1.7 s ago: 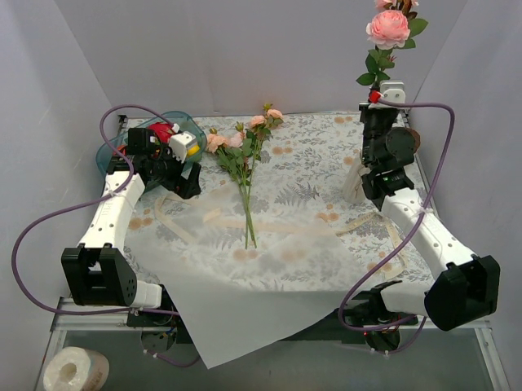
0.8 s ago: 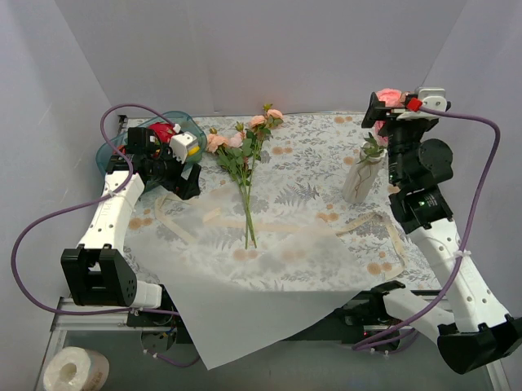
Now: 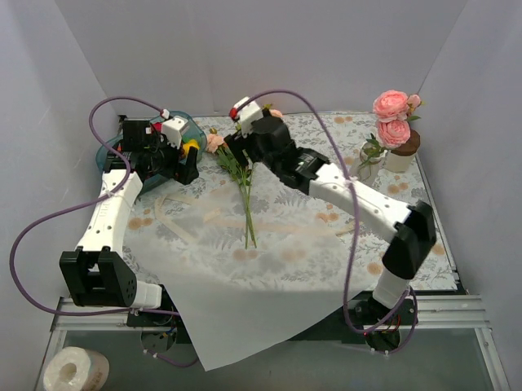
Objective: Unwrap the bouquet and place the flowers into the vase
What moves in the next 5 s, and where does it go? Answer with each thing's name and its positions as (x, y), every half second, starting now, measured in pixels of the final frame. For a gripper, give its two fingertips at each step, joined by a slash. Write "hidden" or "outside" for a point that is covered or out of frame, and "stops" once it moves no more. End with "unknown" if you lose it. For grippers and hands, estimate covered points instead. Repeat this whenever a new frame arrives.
robot's left gripper: (174, 163)/(198, 174) (174, 166)/(198, 177) (176, 168)/(199, 178) (176, 168)/(199, 179) (175, 169)/(199, 180) (175, 169)/(198, 181) (174, 174)/(198, 186) stops
robot's right gripper: (237, 147)/(259, 131) (243, 186)/(254, 178) (239, 182)/(249, 175) (244, 181)/(249, 178) (247, 189)/(257, 183) (242, 181)/(253, 174) (245, 178)/(255, 172) (248, 182)/(257, 176) (245, 184)/(253, 179) (242, 184)/(249, 180) (245, 185)/(246, 184)

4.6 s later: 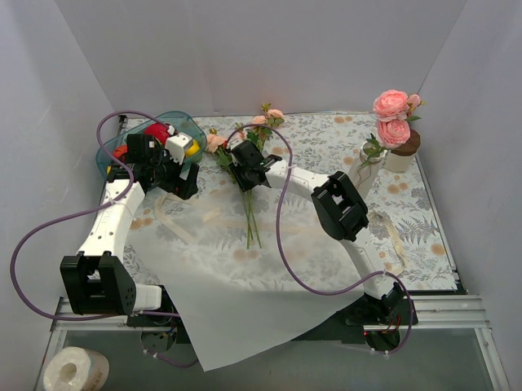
deep pink rose stem: (391, 124) (391, 124) (391, 124) (391, 124) (391, 124) (391, 124) (402, 129) (415, 136) (414, 135) (415, 135) (418, 130)
pale pink rose stem: (241, 170) (240, 168) (241, 132) (279, 78) (362, 63) (382, 60) (391, 57) (385, 57) (377, 65) (374, 80) (374, 104)
robot's right gripper: (243, 186)/(249, 182) (245, 185)/(245, 185) (245, 155)/(245, 155) (271, 94)/(271, 94) (358, 97)/(358, 97) (384, 99)/(384, 99) (388, 77)/(388, 77) (382, 73)/(382, 73) (372, 94)/(372, 94) (361, 103)/(382, 101) (361, 80)/(394, 74)

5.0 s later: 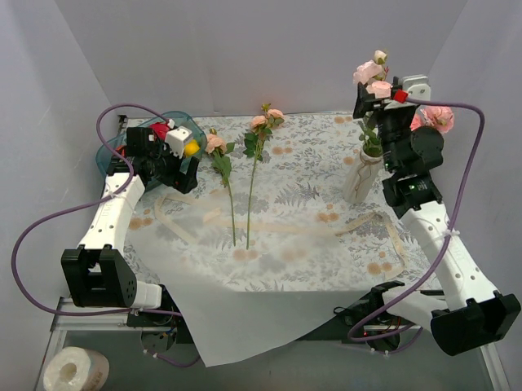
peach rose stem: (223, 169) (223, 169) (223, 169) (223, 169) (223, 169) (223, 169) (224, 167) (233, 125) (297, 74) (367, 55) (383, 54)
robot's left gripper: (174, 170)/(197, 183) (172, 166)/(196, 178) (136, 148)/(164, 149) (144, 161)/(170, 164) (147, 169)/(173, 173) (147, 170)/(172, 175) (147, 172)/(173, 177) (148, 172)/(174, 177) (149, 167)/(174, 172) stops
robot's right gripper: (361, 81)/(394, 76) (261, 79)/(295, 56) (225, 157)/(246, 139) (222, 186)/(239, 172) (219, 182)/(234, 172) (222, 185)/(232, 179) (227, 181)/(227, 181) (234, 149)/(234, 149) (284, 92)/(284, 92) (372, 71)/(372, 71) (403, 64)/(403, 64)

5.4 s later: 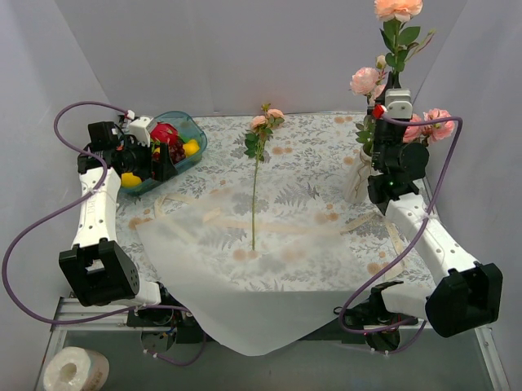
peach rose stem: (396, 53) (392, 57) (389, 61) (381, 77) (337, 117) (279, 152) (278, 155) (280, 149) (279, 152) (280, 147) (286, 127)
robot's right gripper: (396, 71)/(396, 71) (394, 79)/(394, 79) (390, 85)/(390, 85) (370, 102)/(398, 101) (363, 69)/(403, 65) (347, 97)/(380, 92) (350, 97)/(386, 89) (344, 126)/(344, 126) (308, 186)/(308, 186) (279, 154)/(279, 154) (315, 98)/(315, 98)

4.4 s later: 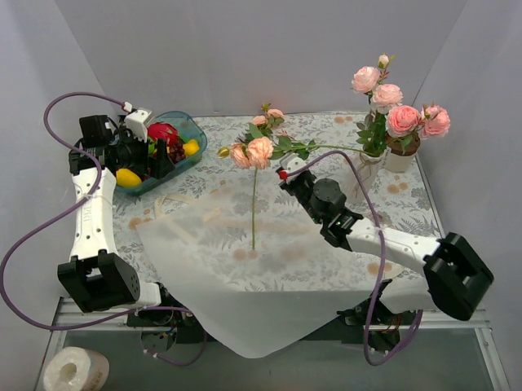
peach rose stem: (279, 150) (285, 130) (291, 111) (295, 98) (295, 98) (296, 97) (296, 97) (318, 82) (342, 64) (383, 84) (343, 99)
robot's left gripper: (150, 157)/(174, 166) (149, 158)/(173, 167) (149, 159)/(174, 168) (150, 161)/(174, 170) (151, 163)/(175, 173) (151, 167)/(175, 177) (147, 163)/(172, 174) (146, 159)/(170, 170) stops
robot's right gripper: (283, 161)/(283, 161) (303, 107)/(303, 107) (342, 79)/(342, 79) (299, 91)/(313, 83) (280, 119)/(301, 98) (268, 137)/(284, 123) (286, 129)/(299, 117) (305, 111)/(320, 102) (327, 84)/(346, 77) (360, 66)/(388, 68) (289, 91)/(319, 81)

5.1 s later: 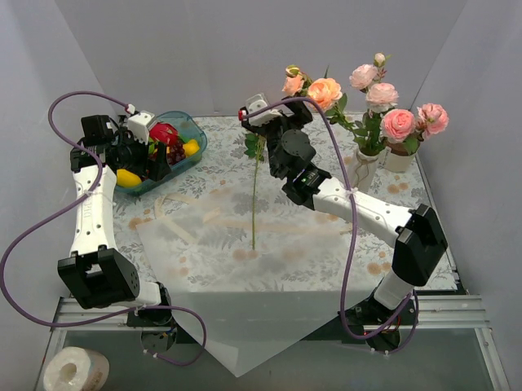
peach rose stem: (325, 102) (324, 103) (342, 95) stops
long peach rose stem: (259, 154) (259, 154) (259, 154) (259, 154) (259, 154) (259, 154) (259, 154) (258, 153) (257, 151) (243, 120) (255, 64)
robot's right gripper: (271, 105)/(298, 92) (266, 117)/(291, 103) (279, 139)/(301, 123) (255, 156)/(278, 140) (235, 166)/(256, 156) (252, 162)/(273, 159) (250, 171)/(265, 169) (256, 168)/(259, 168) (258, 167)/(258, 167) (252, 129)/(252, 129) (234, 97)/(234, 97)

